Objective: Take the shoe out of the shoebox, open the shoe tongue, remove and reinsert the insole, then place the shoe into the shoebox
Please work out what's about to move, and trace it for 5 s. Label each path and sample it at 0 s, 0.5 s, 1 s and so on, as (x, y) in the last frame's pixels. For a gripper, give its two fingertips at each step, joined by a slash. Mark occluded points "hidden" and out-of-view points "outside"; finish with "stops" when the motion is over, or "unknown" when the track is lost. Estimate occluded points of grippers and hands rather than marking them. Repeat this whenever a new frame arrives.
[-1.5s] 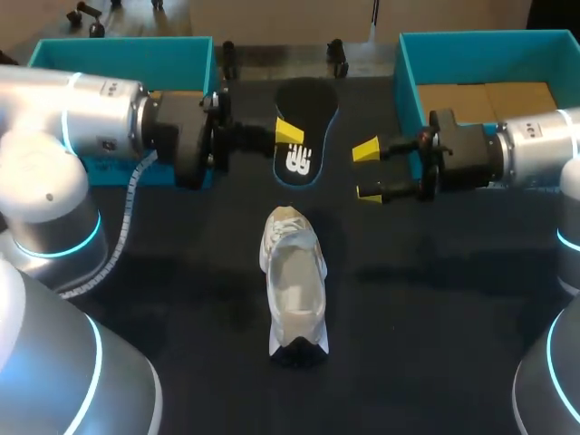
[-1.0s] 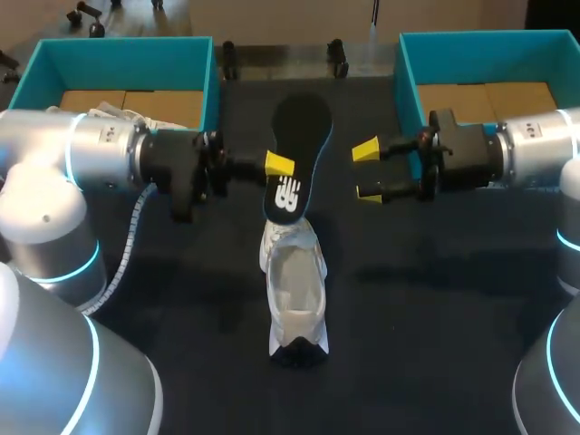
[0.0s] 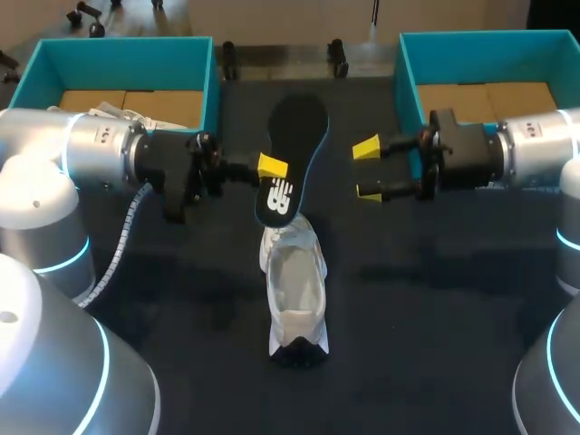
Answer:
black insole with white logo: (293, 157) (294, 162) (295, 167) (297, 172) (299, 176) stops
robot's left gripper: (286, 172)/(286, 174) (294, 186)/(294, 187) (295, 189)/(295, 190) (293, 190)/(293, 191) (298, 191)/(298, 192) (299, 189)/(299, 190) (299, 190)/(299, 191) (298, 190)/(298, 191) (298, 191)/(298, 192) (293, 183)/(293, 192) (258, 163)/(247, 191)
robot's right gripper: (353, 155)/(357, 189) (349, 137)/(352, 178) (345, 135)/(351, 177) (326, 132)/(334, 175) (311, 134)/(319, 173) (308, 160)/(311, 179) (301, 162)/(305, 177) (303, 159)/(305, 169) (303, 162)/(303, 165) (303, 165)/(304, 167) (302, 177)/(303, 178)

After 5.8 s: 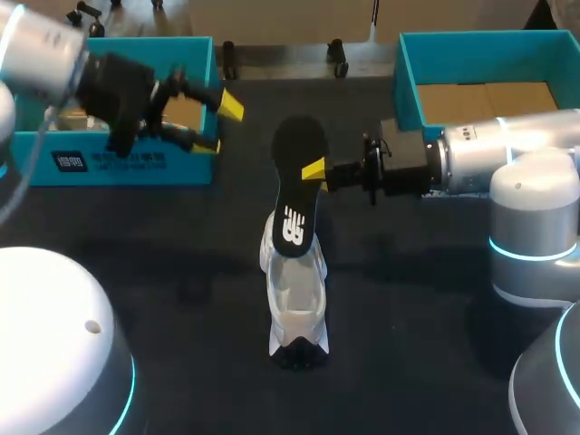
robot's left gripper: (240, 113)/(218, 144) (269, 83)/(228, 107) (294, 75)/(241, 92) (314, 90)/(255, 93) (328, 88)/(268, 92) (297, 87)/(241, 100) (267, 89)/(223, 115) (241, 89)/(220, 127) (228, 99)/(224, 140) (229, 126)/(226, 164) (236, 132)/(234, 170)

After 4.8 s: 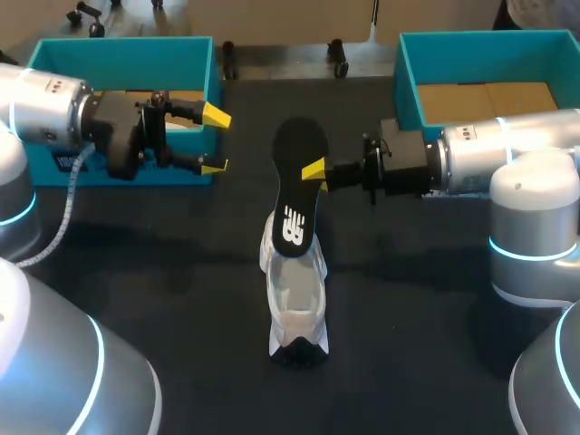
robot's left gripper: (229, 125)/(226, 164) (248, 137)/(246, 175) (272, 140)/(272, 178) (284, 141)/(285, 175) (292, 147)/(293, 170) (295, 147)/(296, 164) (296, 147)/(297, 158) (298, 149)/(298, 157) (299, 153)/(299, 156) stops

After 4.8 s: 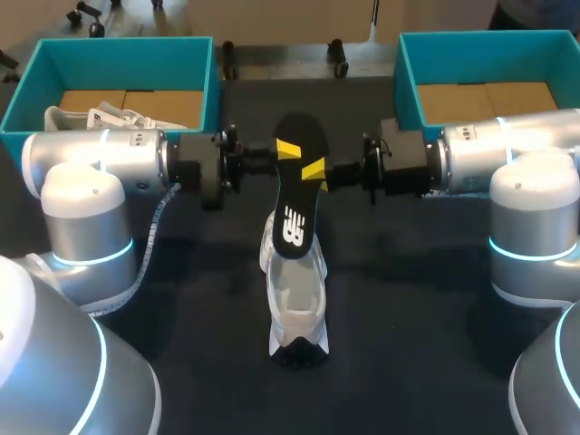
black insole with white logo: (297, 183) (297, 183) (294, 186) (278, 205) (257, 223) (253, 223) (249, 229) (246, 234) (227, 230) (227, 240) (227, 251)
robot's left gripper: (300, 154)/(300, 160) (300, 156)/(300, 159) (300, 160)/(300, 162) (281, 177)/(281, 180) (265, 195)/(265, 198) (262, 192)/(262, 195) (263, 198)/(262, 201) (265, 206)/(265, 210) (257, 216)/(256, 220) (266, 225)/(265, 229) (259, 255)/(257, 259)
robot's right gripper: (302, 177)/(303, 178) (302, 177)/(303, 178) (302, 170)/(305, 182) (336, 173)/(342, 202) (339, 183)/(347, 202) (347, 203)/(352, 200) (344, 245)/(349, 219) (344, 251)/(347, 219) (342, 290)/(343, 249) (349, 307)/(346, 263) (344, 326)/(341, 283)

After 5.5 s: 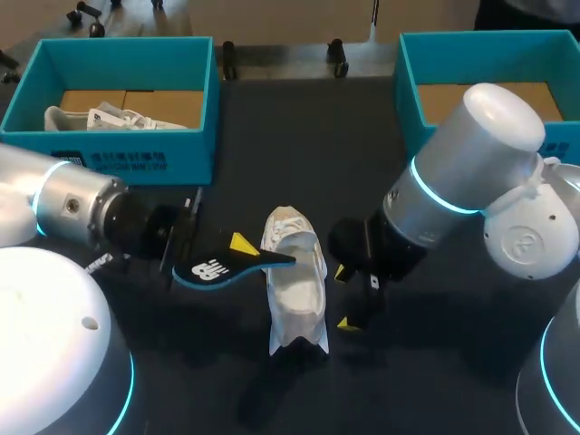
black insole with white logo: (227, 261) (224, 284) (223, 303) (225, 310) (226, 318) (228, 321) (232, 325) (243, 330) (260, 327) (269, 323) (273, 318)
robot's left gripper: (257, 257)/(255, 261) (251, 280)/(250, 284) (249, 288)/(248, 292) (250, 292)/(249, 296) (251, 300)/(250, 305) (252, 302)/(251, 306) (254, 304)/(253, 308) (264, 312)/(263, 315) (278, 308)/(277, 312) (284, 304)/(283, 308) (284, 301)/(284, 305)
robot's right gripper: (344, 327)/(341, 283) (338, 318)/(335, 273) (338, 318)/(334, 271) (337, 321)/(333, 273) (337, 321)/(333, 273) (339, 320)/(335, 273) (337, 317)/(334, 270) stops

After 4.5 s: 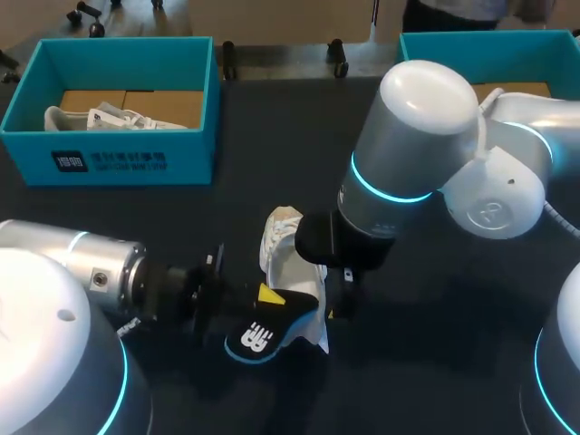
black insole with white logo: (269, 323) (273, 318) (273, 314) (276, 312) (281, 308) (288, 299) (291, 292) (295, 290) (297, 291) (295, 304) (296, 299)
robot's left gripper: (284, 304)/(283, 308) (284, 301)/(284, 305) (282, 300)/(282, 304) (283, 303)/(283, 307) (287, 296)/(286, 300) (291, 290)/(290, 293) (290, 286)/(290, 289) (294, 283)/(294, 286) (295, 283)/(295, 288) (298, 278)/(297, 297) (304, 277)/(302, 297)

